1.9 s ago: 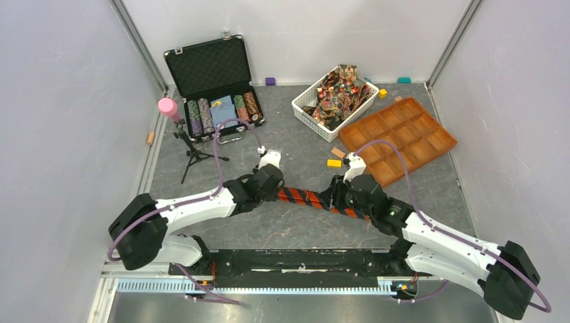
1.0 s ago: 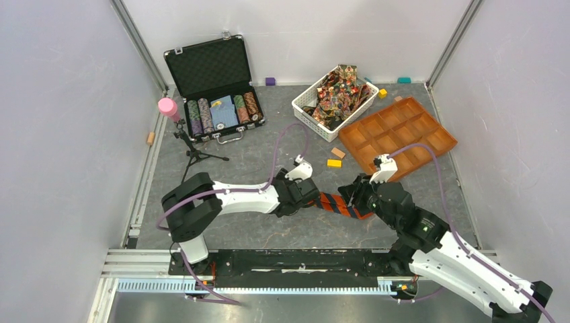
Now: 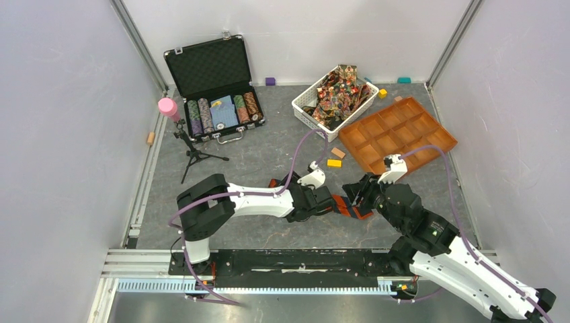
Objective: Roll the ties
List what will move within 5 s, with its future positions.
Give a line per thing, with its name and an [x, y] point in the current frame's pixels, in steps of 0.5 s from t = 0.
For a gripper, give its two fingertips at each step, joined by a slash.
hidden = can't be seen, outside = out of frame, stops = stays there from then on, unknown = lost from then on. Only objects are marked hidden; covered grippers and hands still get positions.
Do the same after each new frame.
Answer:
robot's left gripper: [276, 185]/[288, 194] [281, 189]/[293, 197] [286, 193]/[298, 200] [286, 188]/[302, 197] [249, 175]/[269, 176] [221, 186]/[243, 180] [217, 190]/[239, 182] stops
robot's right gripper: [343, 185]/[353, 185] [345, 186]/[356, 186] [345, 186]/[356, 186] [345, 184]/[361, 184] [322, 188]/[345, 180] [275, 197]/[290, 178] [274, 202]/[285, 181] [274, 204]/[284, 184] [273, 203]/[282, 183] [277, 199]/[284, 185] [278, 196]/[283, 187]

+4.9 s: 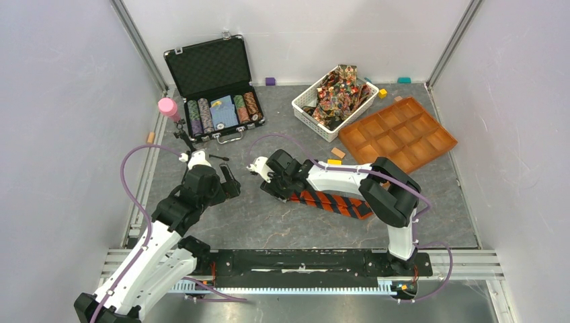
robot's left gripper: [215, 192]/[238, 184] [215, 192]/[238, 184] [215, 192]/[238, 184] [220, 188]/[242, 180] [240, 180]/[260, 174] [248, 179]/[267, 174] [226, 176]/[247, 170] stops
robot's right gripper: [278, 196]/[283, 187] [278, 196]/[283, 187] [278, 197]/[282, 187] [273, 195]/[285, 177] [290, 185]/[306, 176] [284, 191]/[302, 179] [279, 194]/[292, 177] [277, 199]/[289, 180] [278, 198]/[288, 180] stops

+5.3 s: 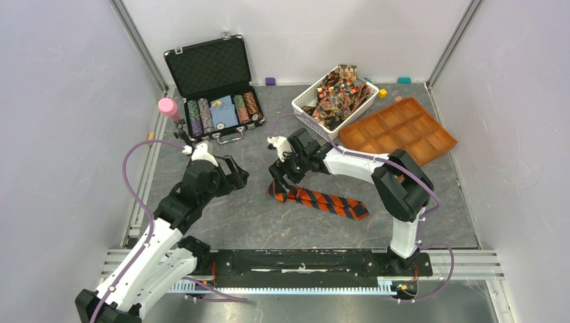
robot's left gripper: [225, 180]/[246, 173] [223, 177]/[244, 170] [221, 176]/[242, 168] [220, 177]/[242, 169] [220, 177]/[242, 170] [223, 180]/[245, 173] [231, 185]/[252, 179] [250, 197]/[267, 193] [261, 205]/[277, 203] [263, 203]/[279, 201] [266, 205]/[281, 203]
robot's right gripper: [277, 191]/[288, 177] [269, 188]/[280, 169] [274, 197]/[286, 178] [274, 199]/[283, 181] [274, 201]/[278, 190] [277, 212]/[281, 199] [271, 207]/[283, 187] [291, 206]/[305, 200] [290, 206]/[298, 203] [290, 201]/[295, 200] [290, 205]/[294, 204]

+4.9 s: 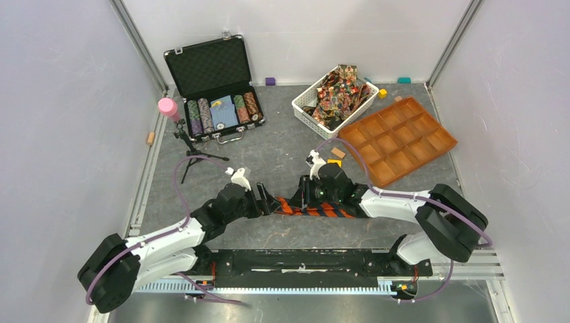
orange and navy striped tie: [320, 209] [319, 209] [319, 209] [319, 209] [317, 208] [311, 205] [305, 201] stops
robot's left gripper: [264, 205]/[280, 203] [268, 206]/[283, 204] [272, 206]/[285, 205] [276, 207]/[287, 206] [275, 206]/[283, 205] [266, 201]/[275, 200] [259, 196]/[269, 197] [256, 193]/[266, 196] [262, 192]/[271, 197] [267, 192]/[279, 201] [273, 192]/[285, 202]
robot's right gripper: [289, 203]/[293, 202] [291, 205]/[294, 205] [291, 206]/[294, 205] [290, 206]/[293, 205] [288, 205]/[292, 204] [302, 194]/[307, 192] [315, 198]/[320, 195] [322, 194]/[327, 192] [328, 194]/[333, 192] [331, 194]/[337, 192] [333, 193]/[339, 191]

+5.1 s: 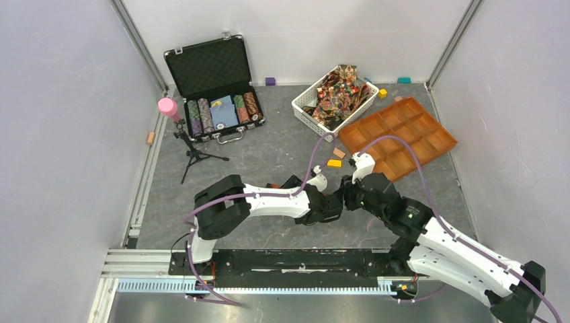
orange and navy striped tie: [303, 198] [303, 198] [303, 198] [303, 199] [302, 199] [302, 200] [303, 201] [303, 200] [304, 199] [302, 202] [300, 211]
robot's left gripper: [274, 192]/[286, 202] [276, 194]/[288, 204] [280, 196]/[293, 205] [282, 194]/[296, 203] [273, 179]/[292, 186] [225, 173]/[247, 170] [212, 180]/[236, 174] [209, 184]/[233, 178] [210, 184]/[234, 179] [210, 185]/[235, 180] [220, 191]/[243, 187]
robot's right gripper: [334, 193]/[340, 191] [353, 186]/[361, 185] [356, 185]/[365, 184] [356, 185]/[365, 184] [340, 182]/[359, 177] [286, 203]/[301, 184] [268, 205]/[278, 184] [273, 209]/[281, 188] [278, 206]/[286, 186] [279, 202]/[284, 191] [278, 215]/[281, 202]

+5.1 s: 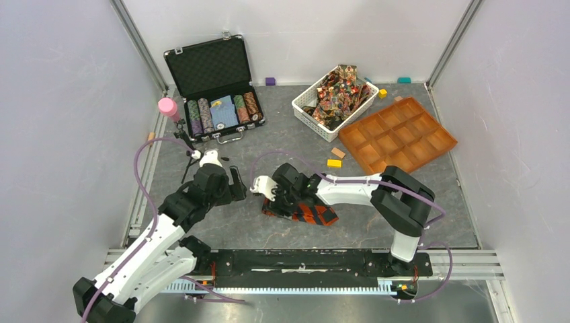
robot's left gripper: [222, 192]/[244, 188] [231, 193]/[251, 188] [244, 197]/[262, 194] [251, 202]/[267, 199] [256, 204]/[270, 201] [258, 207]/[271, 205] [261, 207]/[273, 205] [264, 208]/[274, 207] [264, 210]/[275, 208] stops
robot's right gripper: [278, 216]/[281, 203] [277, 220]/[285, 198] [286, 212]/[297, 207] [280, 208]/[288, 208] [284, 207]/[287, 207] [283, 210]/[285, 210] [282, 211]/[283, 211] [282, 211]/[283, 211] [285, 213]/[286, 213] stops

